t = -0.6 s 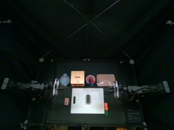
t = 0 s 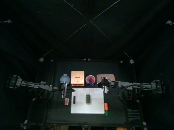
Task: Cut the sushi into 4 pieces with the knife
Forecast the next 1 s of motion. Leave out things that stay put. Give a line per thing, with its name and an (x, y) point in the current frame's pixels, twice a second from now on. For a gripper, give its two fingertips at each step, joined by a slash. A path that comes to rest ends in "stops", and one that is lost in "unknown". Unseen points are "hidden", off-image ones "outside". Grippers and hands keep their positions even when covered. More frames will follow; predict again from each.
right gripper: (97, 85)/(97, 84) (91, 87)/(92, 83) (88, 87)/(89, 82)

